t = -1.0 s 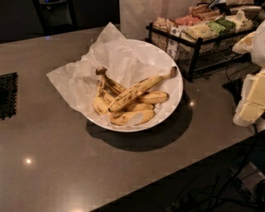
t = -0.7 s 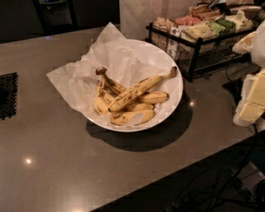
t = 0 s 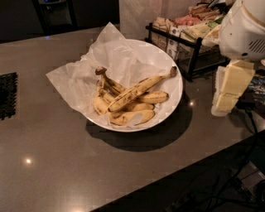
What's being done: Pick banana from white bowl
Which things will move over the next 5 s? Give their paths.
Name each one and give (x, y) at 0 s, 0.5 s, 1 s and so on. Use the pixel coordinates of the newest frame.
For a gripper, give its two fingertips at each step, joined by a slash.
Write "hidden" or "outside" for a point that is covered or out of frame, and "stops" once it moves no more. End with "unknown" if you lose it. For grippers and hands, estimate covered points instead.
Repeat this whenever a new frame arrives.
robot gripper: (219, 113)/(205, 44) (198, 105)/(177, 38) (178, 97)/(153, 36) (164, 97)/(136, 42) (152, 102)/(123, 53) (147, 108)/(119, 63) (147, 112)/(120, 69) (148, 114)/(122, 72) (149, 117)/(123, 76) (149, 120)/(122, 80) (146, 120)/(124, 87)

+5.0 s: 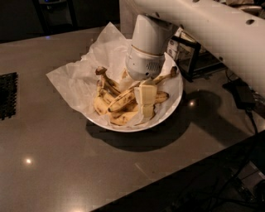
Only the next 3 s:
spotted yellow banana: (140, 89) (141, 91) (144, 95) (144, 95) (144, 94) (145, 90) (145, 86)
robot gripper: (146, 120)/(124, 87) (136, 114)/(125, 93) (135, 111)/(127, 98) (134, 111)/(127, 98) (133, 110)/(128, 97) (133, 101)/(126, 87) (132, 92)/(125, 77)

